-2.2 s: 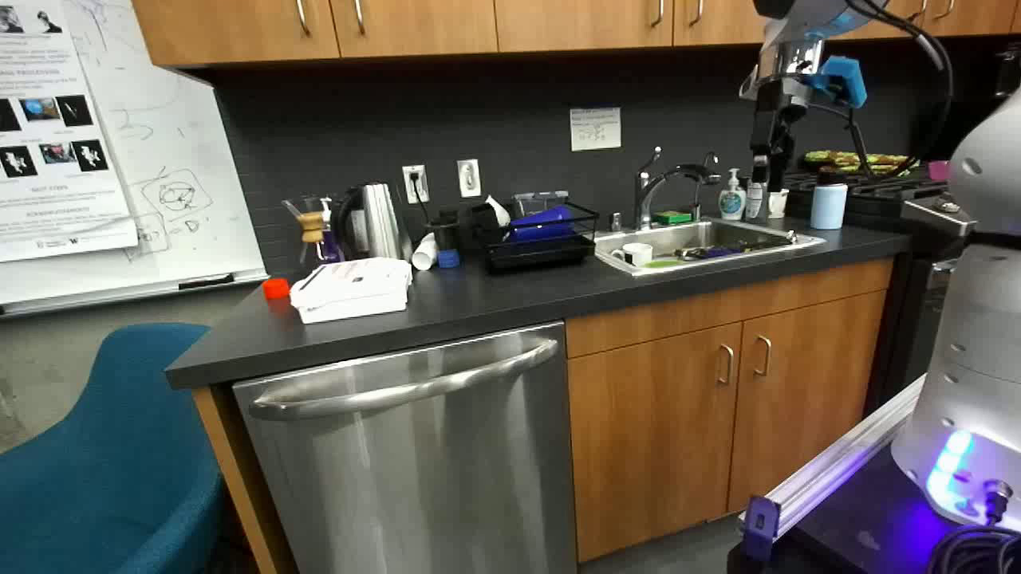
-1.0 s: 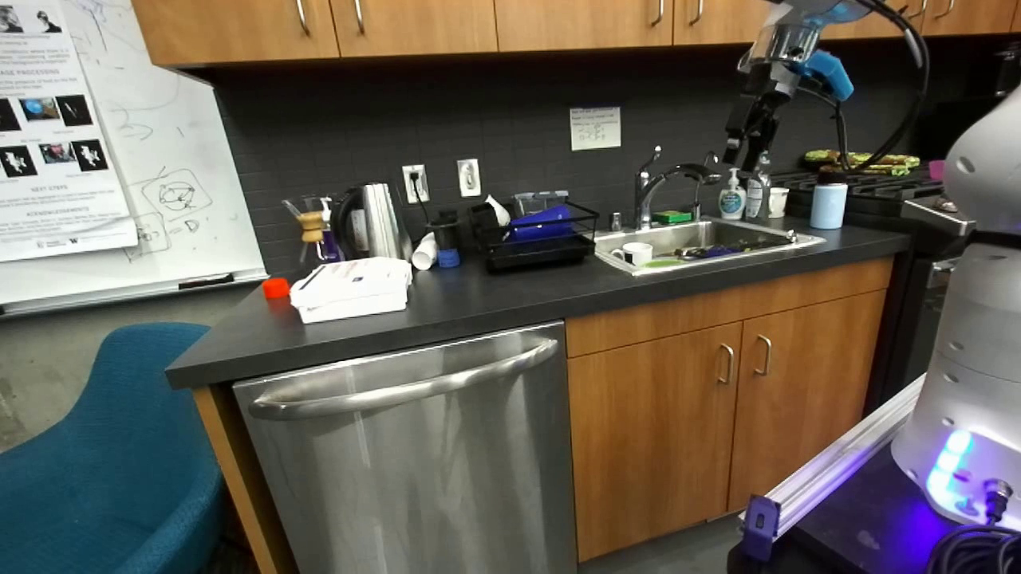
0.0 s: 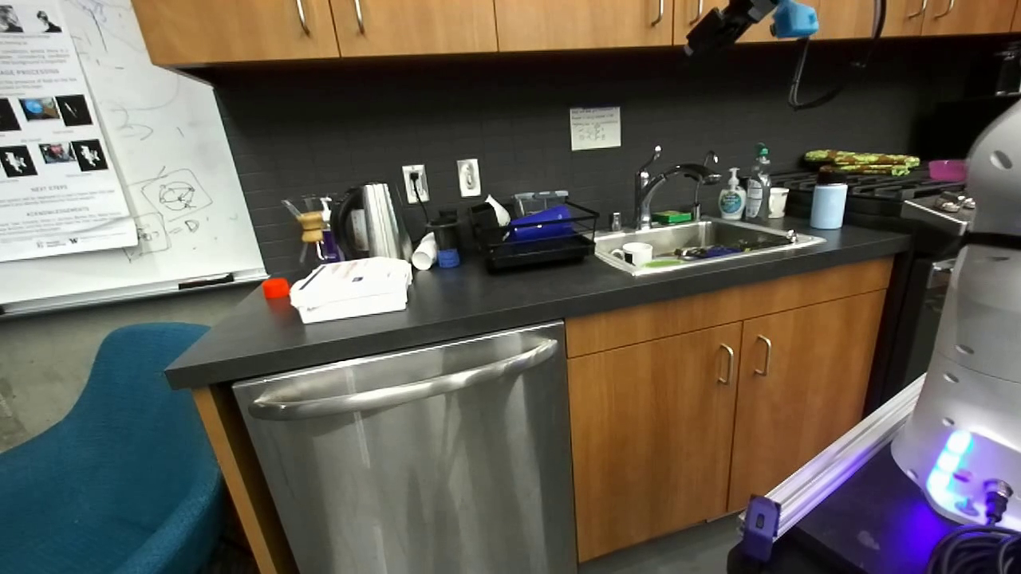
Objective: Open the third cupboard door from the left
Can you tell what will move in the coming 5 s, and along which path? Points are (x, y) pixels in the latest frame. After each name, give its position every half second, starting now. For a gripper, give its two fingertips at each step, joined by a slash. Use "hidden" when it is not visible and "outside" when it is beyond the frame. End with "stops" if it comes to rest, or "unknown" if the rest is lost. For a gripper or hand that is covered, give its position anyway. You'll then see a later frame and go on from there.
gripper: (698, 66)/(676, 69) (682, 5)/(652, 5) outside outside outside (659, 16)/(629, 15) (674, 5)/(643, 6) outside stops

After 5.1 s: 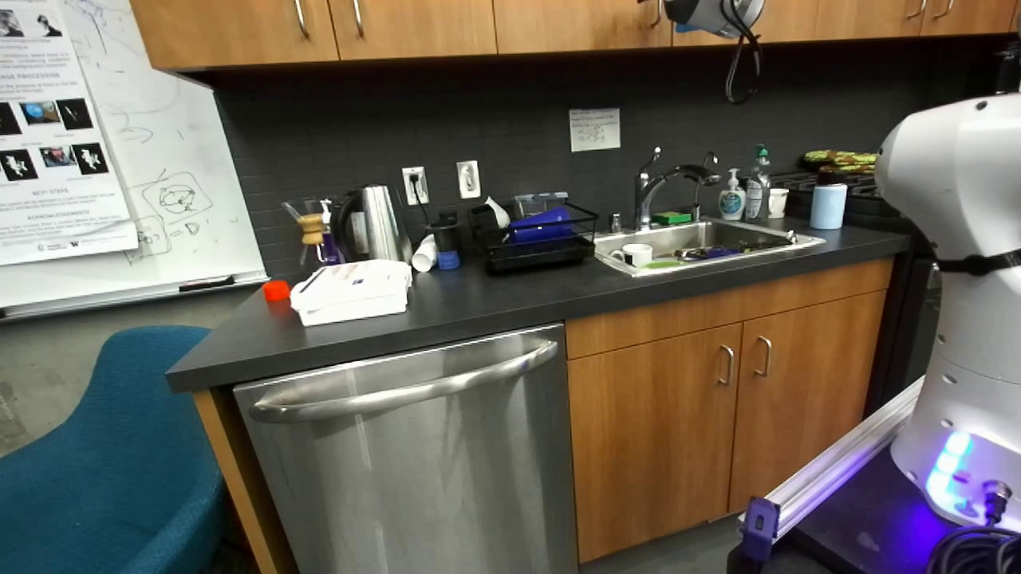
wooden cupboard door: (582, 24) (582, 24) (582, 24) (583, 24) (586, 23) (589, 23) (592, 22) (592, 19) (579, 18) (559, 18) (553, 18)
gripper: outside outside/(644, 1) outside outside outside outside outside outside outside outside outside

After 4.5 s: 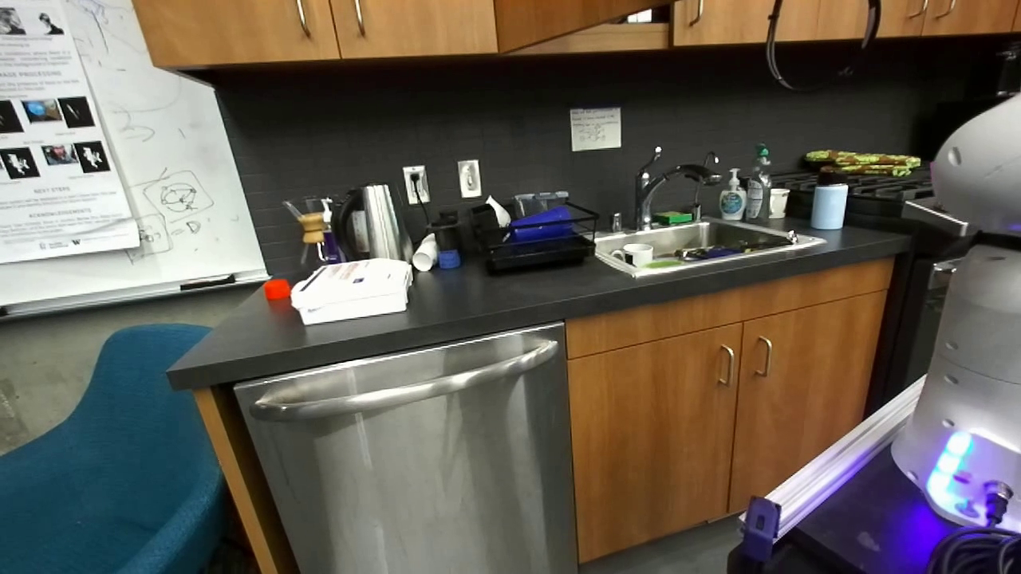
wooden cupboard door: (560, 18) (553, 18) (546, 18) (542, 18) (539, 18) (536, 18) stops

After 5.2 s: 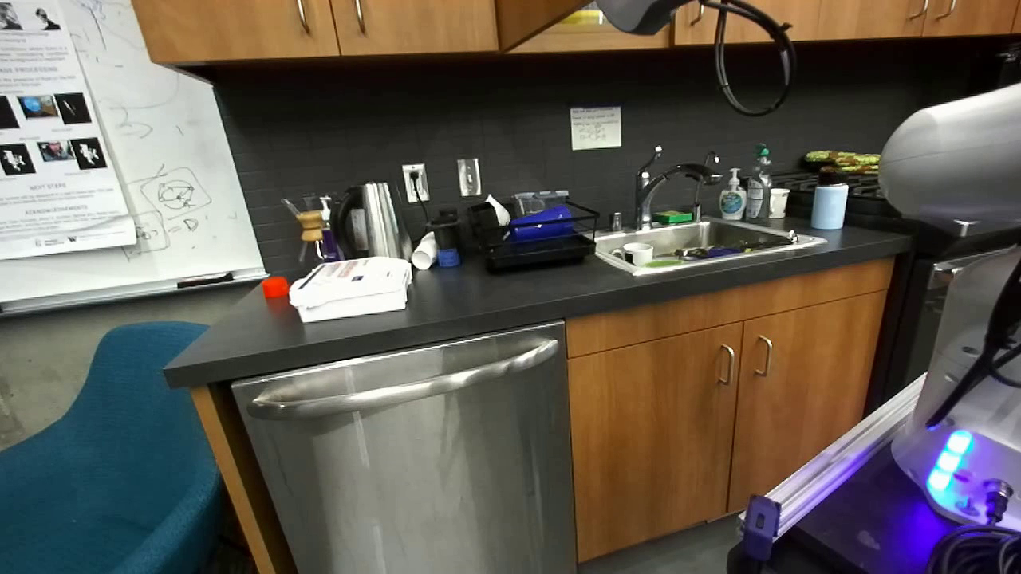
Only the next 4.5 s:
gripper: outside outside outside outside outside outside outside outside outside (817, 25)/(793, 36)

